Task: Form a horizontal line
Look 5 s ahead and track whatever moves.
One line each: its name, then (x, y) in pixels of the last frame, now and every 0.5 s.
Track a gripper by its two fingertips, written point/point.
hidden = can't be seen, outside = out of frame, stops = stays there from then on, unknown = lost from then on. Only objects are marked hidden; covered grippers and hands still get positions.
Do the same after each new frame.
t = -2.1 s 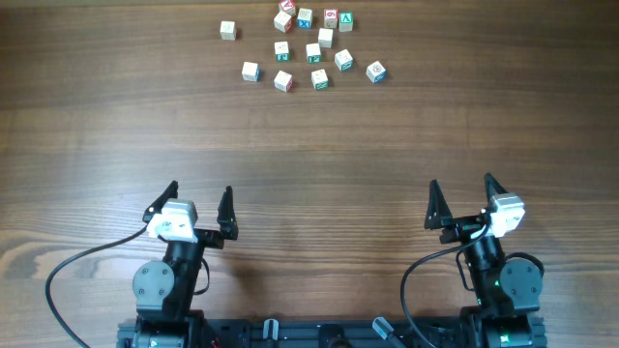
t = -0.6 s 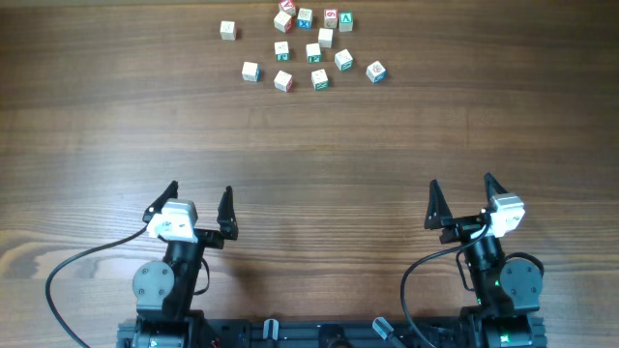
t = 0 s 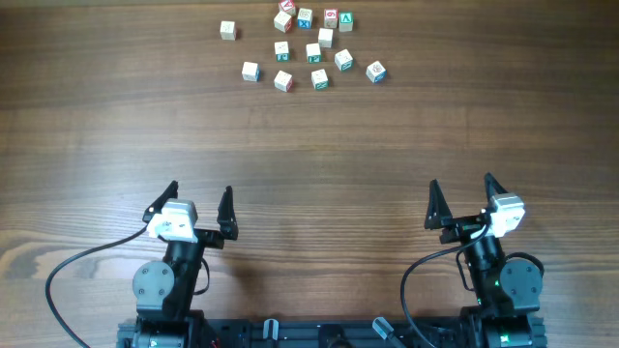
left gripper: (175, 181)/(229, 187) (168, 178)/(224, 183) (142, 130)/(210, 135) (215, 45)/(240, 75) (264, 43)/(278, 71) (275, 85)/(303, 91) (274, 83)/(297, 87) (284, 90)/(303, 94) (323, 123)/(342, 127) (359, 154)/(379, 159) (352, 153)/(383, 157)

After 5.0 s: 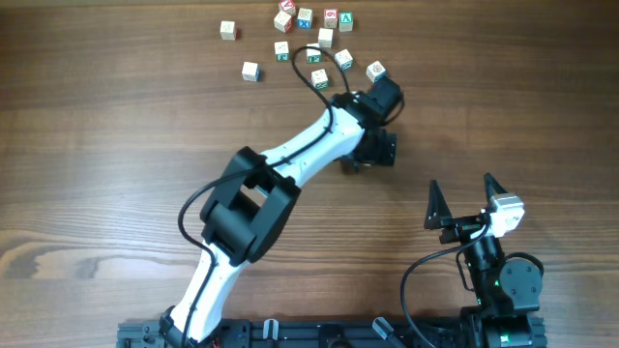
white block with green letter: (343, 60) (343, 60) (343, 60) (343, 60) (343, 60) (343, 60) hidden hidden hidden hidden (403, 156)
left gripper: (355, 154)/(385, 159) (309, 140)/(361, 123) (265, 163)/(319, 153) (260, 148)/(318, 133) (203, 107)/(247, 79) (170, 116)/(227, 74) (165, 123)/(229, 78) (165, 124)/(230, 78) (165, 124)/(230, 78) (171, 123)/(236, 79) (181, 123)/(246, 80)
right gripper: (434, 180)/(487, 173) (434, 180)/(487, 173) (433, 179)/(478, 175) (441, 159)/(471, 169) (398, 75)/(411, 106) (337, 55)/(368, 59) (327, 65)/(358, 59) (333, 64)/(356, 59) (335, 67)/(355, 62) (354, 96)/(374, 93) (386, 142)/(407, 143)

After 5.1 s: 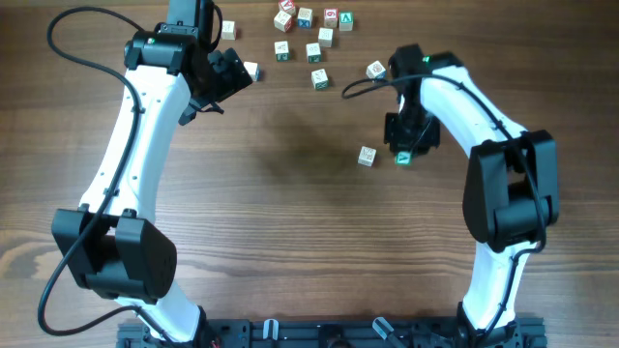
white block with green letter: (403, 156) (384, 159) (383, 164) stops
left gripper: (183, 123)/(249, 80) (183, 123)/(249, 80) (185, 116)/(249, 75) (204, 87)/(256, 61) (233, 79)/(272, 74) (239, 84)/(264, 82) (254, 104)/(273, 100) (278, 133)/(297, 126) (302, 162)/(320, 151) (315, 150)/(335, 148) (315, 147)/(336, 141)
right gripper: (393, 152)/(414, 153) (375, 156)/(395, 159) (377, 154)/(404, 161) (411, 106)/(455, 131) (426, 104)/(477, 130) (427, 104)/(478, 130) (428, 103)/(478, 130) (430, 101)/(479, 128) (432, 100)/(480, 127) (432, 102)/(480, 129) (429, 105)/(479, 132)

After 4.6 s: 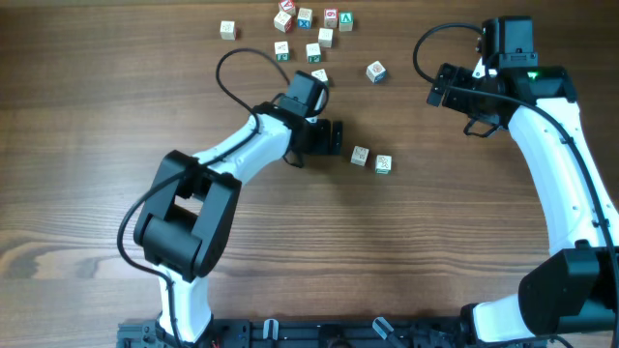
white block with red letter: (360, 156) (360, 156) (360, 156) (360, 156) (360, 155) (360, 154) (362, 155) (367, 157) (370, 157) (372, 156) (376, 158)
left gripper: (317, 148)/(338, 148) (314, 147)/(335, 139) (309, 152)/(329, 141) (325, 163)/(345, 160) (336, 166)/(356, 168) (333, 162)/(352, 165) (334, 161)/(352, 165) (339, 166)/(358, 171) (342, 164)/(362, 169) (344, 162)/(364, 165) (347, 163)/(367, 166)
right gripper: (431, 102)/(480, 130) (429, 106)/(478, 132) (427, 108)/(478, 134) (428, 113)/(479, 137) (431, 115)/(482, 138) (434, 114)/(485, 138) (447, 112)/(496, 140) (472, 108)/(518, 143) (482, 106)/(527, 144) stops

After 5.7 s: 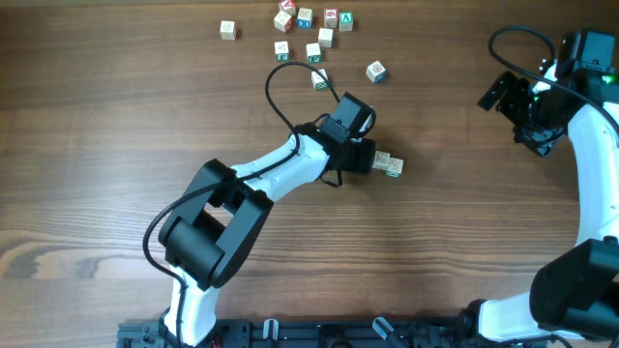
left gripper: (351, 164)/(370, 168) (355, 167)/(375, 170) (357, 168)/(377, 170) (346, 165)/(366, 164) (328, 160)/(346, 157) (309, 155)/(327, 149) (330, 168)/(342, 163) (341, 166)/(351, 162) (344, 168)/(351, 166) (341, 173)/(349, 169) (343, 177)/(351, 173)
right gripper: (482, 106)/(527, 144) (482, 106)/(527, 144) (482, 106)/(527, 144) (481, 107)/(525, 145) (479, 109)/(522, 146) (477, 110)/(518, 148) (463, 171)/(477, 187) (436, 172)/(442, 181) (421, 170)/(426, 179) stops

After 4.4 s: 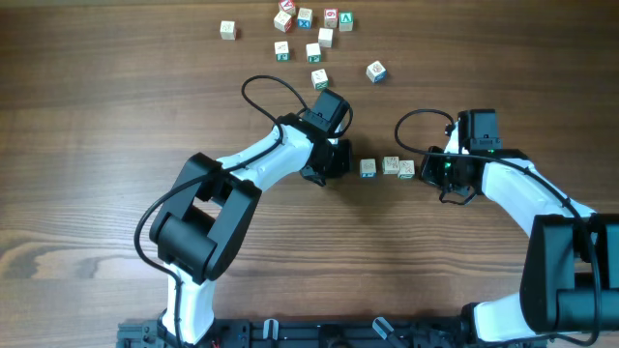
left gripper: (340, 172)/(349, 168) (341, 178)/(350, 174) (348, 173)/(357, 169) (349, 169)/(358, 166) (352, 168)/(360, 165) (355, 169)/(363, 166) (357, 170)/(366, 167) (359, 172)/(368, 169) (361, 174)/(369, 171) (360, 171)/(368, 167) (342, 164)/(353, 158)

